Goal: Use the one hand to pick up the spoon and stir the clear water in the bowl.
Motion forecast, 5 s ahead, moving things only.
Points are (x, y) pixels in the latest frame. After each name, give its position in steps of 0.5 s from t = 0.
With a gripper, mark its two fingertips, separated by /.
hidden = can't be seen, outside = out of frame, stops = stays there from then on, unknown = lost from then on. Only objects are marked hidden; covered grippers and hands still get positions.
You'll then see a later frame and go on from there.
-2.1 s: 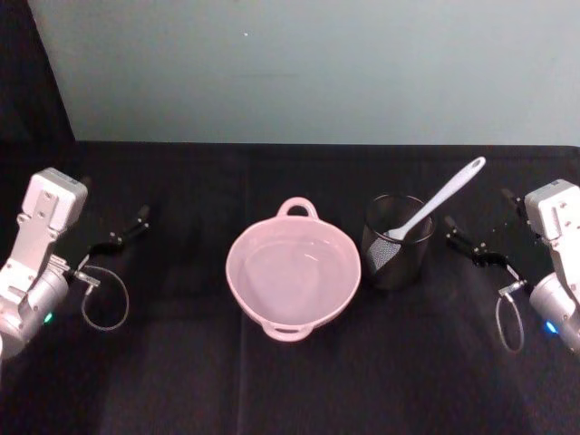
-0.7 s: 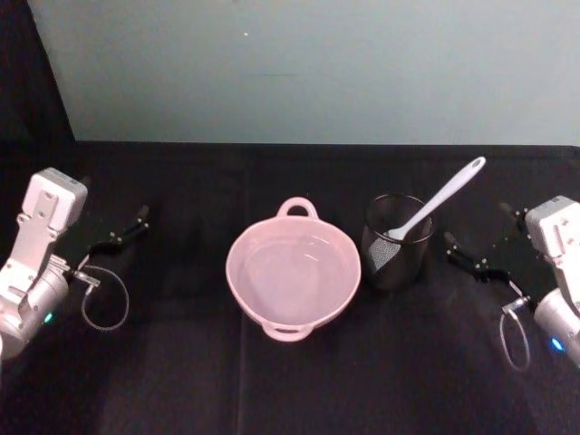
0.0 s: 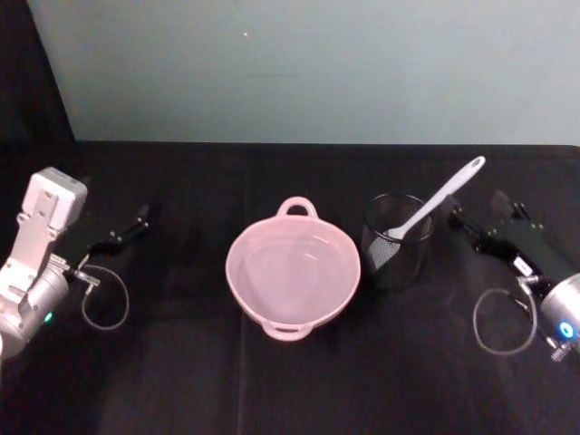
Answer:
white spatula spoon: (422, 215) (422, 215) (422, 215) (422, 215) (422, 215) (422, 215) (422, 212) (426, 179) (430, 116) (358, 121) (322, 183)
robot's right gripper: (445, 202)/(492, 197) (434, 183)/(473, 193) (431, 173)/(469, 190) (427, 170)/(465, 186) (435, 172)/(458, 182) (445, 178)/(451, 180) (445, 173)/(450, 174) (437, 134)/(443, 132) (430, 69)/(437, 66) (345, 77)/(350, 73) (320, 147)/(325, 143)

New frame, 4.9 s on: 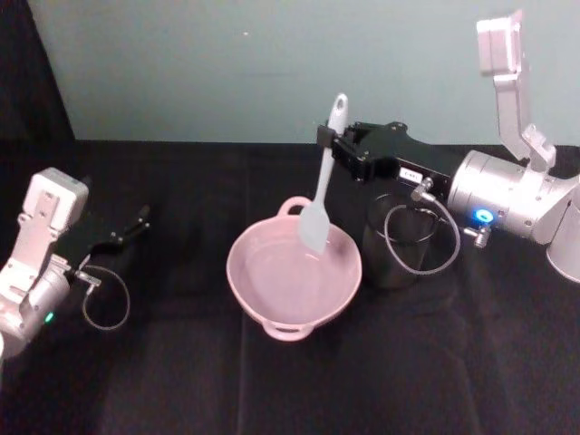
white spatula spoon: (324, 176) (316, 214) (275, 231) (273, 199) (313, 203) (290, 239) (266, 217) (301, 192) (313, 214) (296, 229) (298, 201)
robot's right gripper: (320, 136)/(325, 132) (309, 181)/(313, 176) (264, 207)/(269, 201) (263, 165)/(269, 160) (300, 172)/(305, 167) (276, 207)/(281, 201) (256, 184)/(261, 179) (293, 148)/(300, 144) (308, 181)/(314, 176) (264, 207)/(270, 202) (274, 168)/(281, 164)

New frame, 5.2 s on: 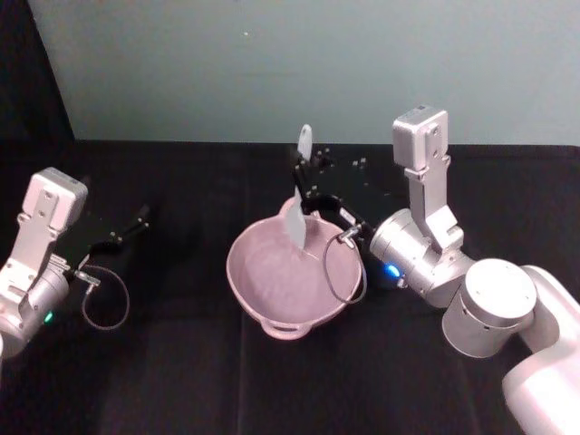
white spatula spoon: (299, 189) (320, 206) (298, 236) (273, 245) (286, 245) (298, 245) (272, 236) (287, 205) (312, 207) (308, 213) (287, 207)
robot's right gripper: (292, 154)/(299, 150) (319, 171)/(326, 167) (284, 212)/(290, 207) (256, 190)/(263, 186) (298, 167)/(305, 163) (295, 208)/(301, 204) (254, 211)/(260, 206) (271, 161)/(277, 157) (307, 170)/(314, 165) (292, 199)/(298, 194) (263, 193)/(269, 189)

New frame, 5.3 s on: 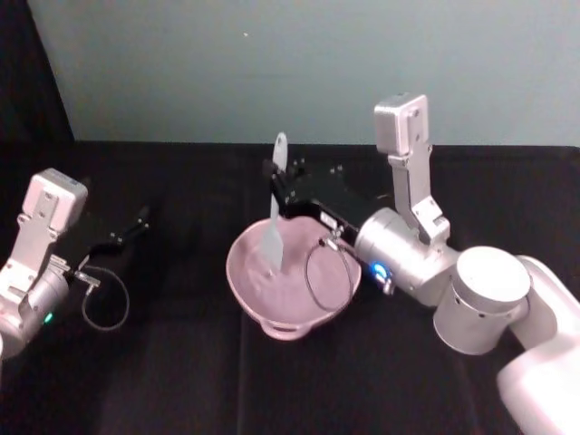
white spatula spoon: (275, 204) (299, 207) (323, 210) (306, 211) (278, 212) (303, 202) (316, 224) (272, 237) (278, 199) (313, 194) (309, 224)
robot's right gripper: (266, 166)/(272, 162) (310, 140)/(317, 136) (321, 166)/(327, 162) (284, 194)/(290, 190) (270, 173)/(277, 170) (304, 153)/(310, 150) (304, 187)/(311, 183) (261, 197)/(267, 193) (271, 161)/(278, 158) (312, 151)/(319, 148) (298, 193)/(305, 189)

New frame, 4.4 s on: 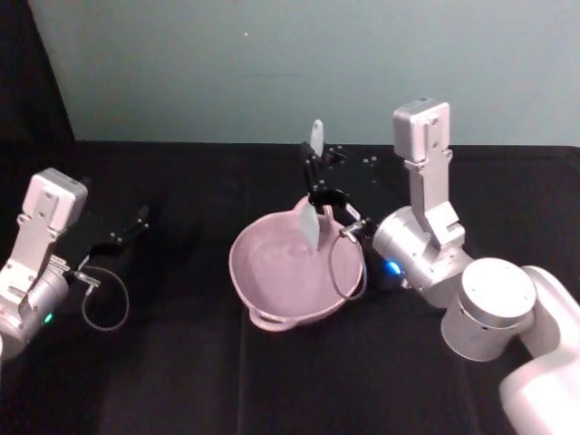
white spatula spoon: (312, 188) (319, 220) (271, 240) (273, 206) (314, 199) (321, 209) (342, 193) (379, 169) (420, 151) (439, 151) (427, 182)
robot's right gripper: (304, 149)/(312, 146) (306, 183)/(313, 179) (258, 202)/(264, 198) (262, 172)/(268, 169) (306, 163)/(313, 160) (311, 181)/(318, 178) (344, 150)/(351, 148) (390, 112)/(397, 112) (460, 87)/(466, 89) (465, 104)/(471, 106) (449, 140)/(454, 143)

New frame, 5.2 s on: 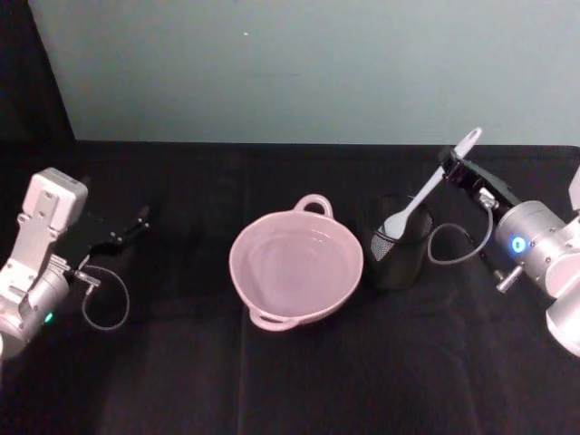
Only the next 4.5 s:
white spatula spoon: (422, 196) (421, 208) stops
robot's right gripper: (444, 154)/(449, 156) (441, 167)/(447, 169) (440, 170)/(446, 172) (433, 165)/(450, 173) (423, 160)/(462, 175) (444, 170)/(496, 177) (487, 189)/(552, 185) (499, 206)/(560, 207) (493, 209)/(553, 210) (493, 209)/(554, 209)

